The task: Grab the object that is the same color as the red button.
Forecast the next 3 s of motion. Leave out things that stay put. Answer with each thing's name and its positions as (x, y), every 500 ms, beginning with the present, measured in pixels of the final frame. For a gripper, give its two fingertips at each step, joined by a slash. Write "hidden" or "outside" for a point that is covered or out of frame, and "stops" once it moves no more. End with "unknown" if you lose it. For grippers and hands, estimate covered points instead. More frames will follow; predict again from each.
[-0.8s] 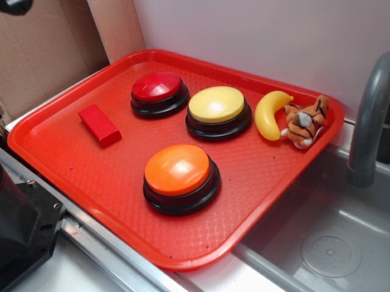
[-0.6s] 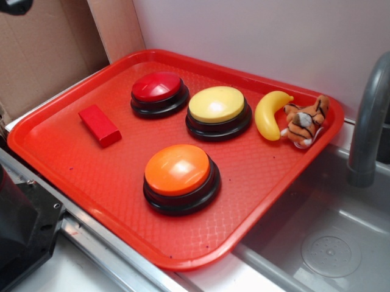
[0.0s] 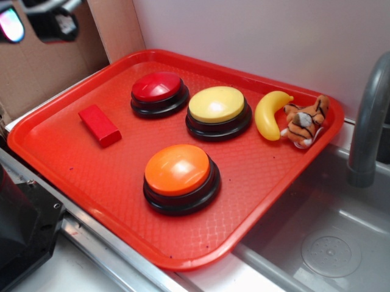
red rectangular block: (99, 125) (99, 125) (99, 125) (99, 126) (96, 127) (75, 89) (63, 67)
robot's right gripper: (19, 41)/(61, 40) (50, 95)/(97, 82) (75, 128)/(116, 113) (86, 136)/(123, 119) (87, 135)/(114, 121) (78, 99)/(108, 96) (62, 52)/(85, 56)

